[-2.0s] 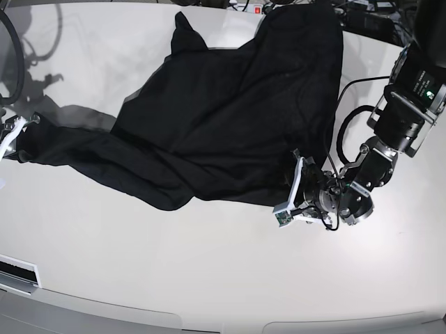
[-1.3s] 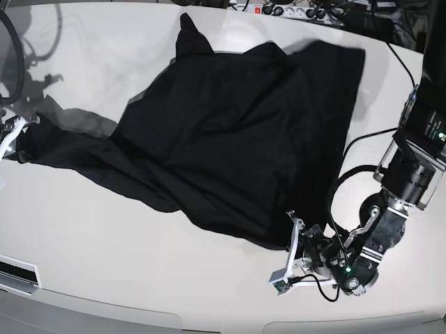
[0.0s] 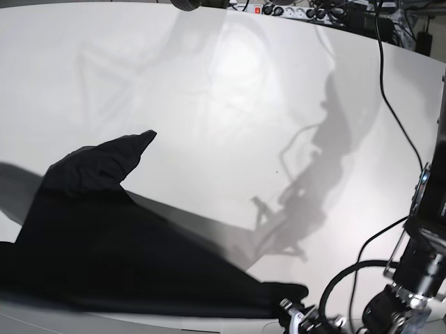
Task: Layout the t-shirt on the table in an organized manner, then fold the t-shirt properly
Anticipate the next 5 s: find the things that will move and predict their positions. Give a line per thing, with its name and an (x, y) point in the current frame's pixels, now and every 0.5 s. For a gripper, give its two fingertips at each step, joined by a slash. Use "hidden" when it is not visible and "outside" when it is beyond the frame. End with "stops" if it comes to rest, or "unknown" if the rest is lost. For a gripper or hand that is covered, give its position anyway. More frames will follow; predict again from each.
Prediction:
black t-shirt: (105, 248) (136, 214) (167, 181) (125, 254) (166, 215) (180, 213) (140, 252) (176, 223) (182, 229) (174, 282) (145, 220)
robot's left gripper: (298, 317)/(297, 316) (297, 287)/(296, 286) (298, 128)/(298, 127) (288, 319)/(287, 318) (312, 236)/(311, 235) (312, 146)/(311, 145) (307, 286)/(306, 286) (346, 296)/(346, 296) (323, 321)/(322, 321) outside (316, 250)/(315, 250)
robot's right gripper: outside outside (54, 112)/(53, 113) outside (45, 173)/(44, 174) (46, 166)/(45, 168) outside (39, 196)/(38, 197) outside outside (33, 181)/(31, 182)

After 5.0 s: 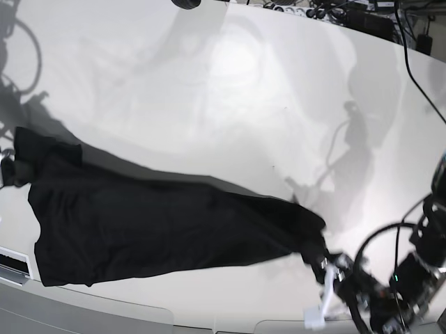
black t-shirt: (145, 220) (132, 205) (131, 207) (138, 213) (151, 228) (153, 217) (138, 226) (120, 263) (131, 223) (130, 209) (132, 217)
robot's left gripper: (316, 250)/(315, 250) (323, 215)/(323, 215) (318, 237)/(317, 237) (304, 319)/(303, 318) (305, 295)/(304, 295) (335, 282)/(335, 281) (324, 290)/(323, 290) (282, 313)/(281, 313) (305, 252)/(305, 252) (236, 303)/(235, 302) (251, 278)/(251, 277)
robot's right gripper: (33, 181)/(31, 182) (19, 131)/(18, 133) (11, 143)/(10, 144) outside outside (0, 185)/outside outside outside outside outside outside

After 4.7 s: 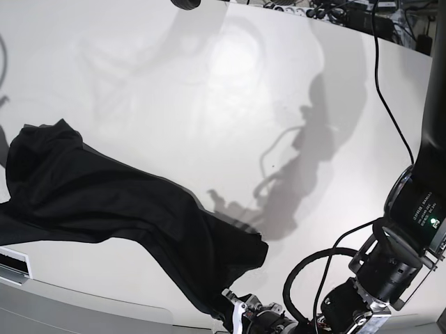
black t-shirt: (125, 210) (136, 222) (146, 233) (150, 240) (150, 240) (146, 222) (145, 201) (156, 178) (167, 148) (168, 137) (169, 132)
robot's left gripper: (221, 304)/(220, 303) (285, 279)/(284, 279) (328, 318)/(327, 317) outside outside (304, 301)/(304, 300) (314, 254)/(313, 253) (334, 195)/(334, 194) (356, 128)/(356, 127) (357, 106)/(357, 105) (362, 118)/(360, 92)
robot's right gripper: outside outside outside outside outside outside (5, 176)/(4, 177) (32, 110)/(31, 112) (51, 54)/(50, 56) (64, 19)/(63, 21) (60, 48)/(48, 72)

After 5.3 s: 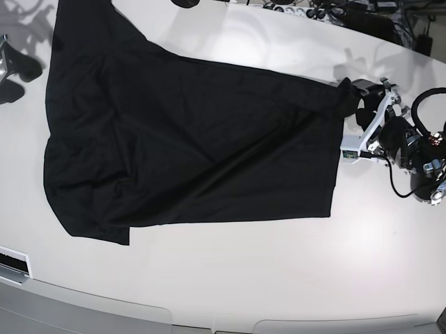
black t-shirt: (169, 129) (169, 129) (169, 129) (169, 129) (168, 129) (167, 129) (166, 129) (166, 129) (166, 129) (167, 133) (171, 145)
robot's left gripper: (364, 119)/(362, 93) (363, 121)/(361, 95) (362, 121)/(360, 95) (362, 121)/(360, 95) (361, 122)/(359, 96) (361, 122)/(359, 96) (361, 123)/(359, 96) (366, 140)/(362, 113) (323, 133)/(323, 132) (303, 139)/(303, 139) (326, 174)/(326, 174)
robot's right gripper: (39, 74)/(24, 95) (64, 122)/(49, 124) (77, 130)/(63, 129) (82, 136)/(65, 133) (81, 135)/(80, 135) (61, 103)/(60, 103) (64, 79)/(58, 77) (55, 82)/(43, 78) (92, 93)/(91, 94) (105, 97)/(104, 97) (79, 101)/(79, 101)

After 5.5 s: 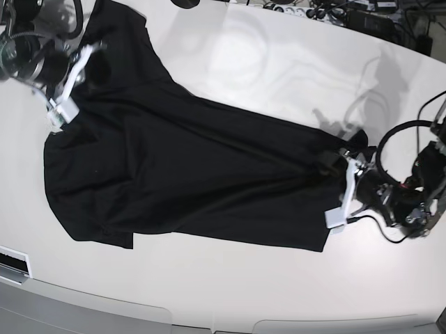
robot's left gripper: (328, 163)/(327, 162) (347, 164)/(347, 164) (341, 169)/(341, 169) (341, 168)/(341, 168) (340, 150)/(340, 150) (352, 191)/(352, 191) (352, 191)/(351, 191) (350, 192)/(350, 192) (372, 192)/(372, 192) (382, 165)/(367, 161) (372, 156)/(357, 146)
robot's right gripper: (109, 85)/(108, 85) (152, 34)/(147, 39) (147, 32)/(135, 44) (142, 37)/(127, 47) (91, 56)/(69, 59) (83, 59)/(66, 55) (100, 68)/(86, 65) (103, 65)/(101, 64) (93, 67)/(92, 67) (93, 71)/(91, 71) (93, 71)/(91, 71)

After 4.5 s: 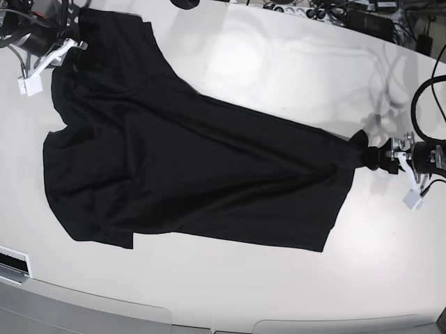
black t-shirt: (176, 155) (176, 155) (176, 155) (176, 155) (176, 157) (176, 161) (174, 162) (183, 148) (199, 128) (208, 112) (208, 109)
robot's left gripper: (382, 165)/(367, 161) (372, 156)/(357, 146) (367, 171)/(367, 171) (367, 169)/(354, 161) (356, 170)/(356, 170) (368, 203)/(368, 203) (380, 208)/(380, 208) (370, 153)/(370, 153) (386, 103)/(386, 103) (415, 73)/(415, 73) (401, 77)/(401, 77)
robot's right gripper: (93, 71)/(91, 71) (93, 71)/(91, 71) (93, 71)/(91, 71) (93, 71)/(91, 71) (93, 71)/(91, 71) (82, 74)/(80, 74) (59, 76)/(57, 77) (58, 66)/(56, 67) (70, 21)/(68, 22) (68, 17)/(66, 18) (69, 24)/(67, 25)

